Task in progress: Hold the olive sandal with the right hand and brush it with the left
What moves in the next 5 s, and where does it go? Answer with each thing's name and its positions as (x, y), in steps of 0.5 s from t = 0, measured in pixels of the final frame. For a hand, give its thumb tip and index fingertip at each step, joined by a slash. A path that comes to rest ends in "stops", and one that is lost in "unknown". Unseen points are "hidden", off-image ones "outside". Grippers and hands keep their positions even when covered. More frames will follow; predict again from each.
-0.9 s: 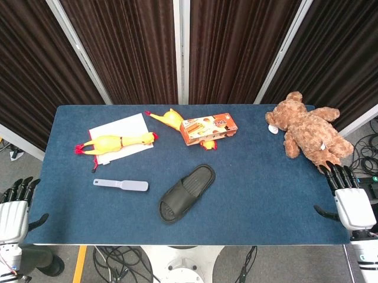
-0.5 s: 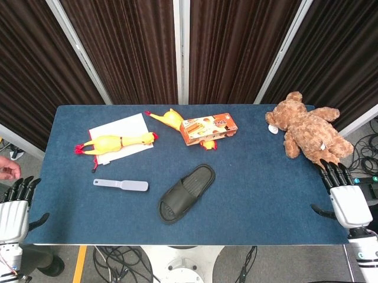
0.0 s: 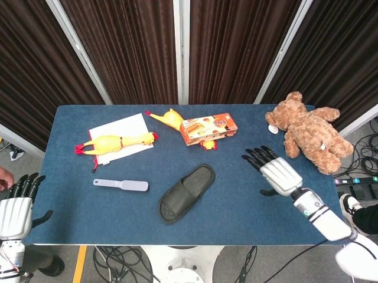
olive sandal: (187, 193) (187, 193) (184, 195) (181, 193) (185, 193) (190, 192) (192, 192) (195, 191) (193, 190) (183, 191) (177, 193)
lavender brush: (122, 185) (122, 185) (122, 185) (122, 185) (122, 185) (122, 185) (122, 185) (123, 187) (124, 180) (135, 187) (147, 191)
left robot hand: (52, 211)/(45, 176) (54, 210)/(47, 175) (54, 209)/(48, 174) (64, 200)/(61, 166) (89, 195)/(97, 163) (104, 194)/(111, 172) (110, 195)/(116, 176) (116, 196)/(119, 181) (121, 187)/(120, 176) (130, 192)/(132, 181) (139, 195)/(145, 184)
right robot hand: (260, 192)/(242, 156) (218, 186)/(191, 162) (209, 187)/(185, 168) (204, 187)/(182, 169) (209, 187)/(187, 169) (213, 187)/(191, 169) (216, 187)/(194, 168) (219, 187)/(197, 168) (217, 186)/(195, 167) (208, 187)/(186, 168) (201, 189)/(180, 169)

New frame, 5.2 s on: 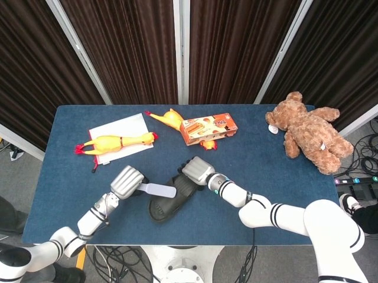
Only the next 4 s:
lavender brush: (150, 188) (150, 196) (149, 200) (150, 198) (151, 205) (148, 192) (145, 201) (133, 192) (125, 182)
left robot hand: (142, 193)/(148, 181) (145, 202)/(151, 190) (142, 202)/(148, 191) (144, 201)/(151, 190) (145, 209)/(151, 196) (143, 197)/(150, 186) (139, 205)/(147, 193) (126, 196)/(133, 182) (118, 189)/(125, 173)
right robot hand: (200, 190)/(178, 170) (197, 190)/(177, 170) (197, 190)/(177, 171) (197, 191)/(176, 171) (198, 189)/(176, 170) (197, 190)/(176, 170) (199, 189)/(176, 168) (204, 185)/(179, 160) (211, 180)/(185, 153)

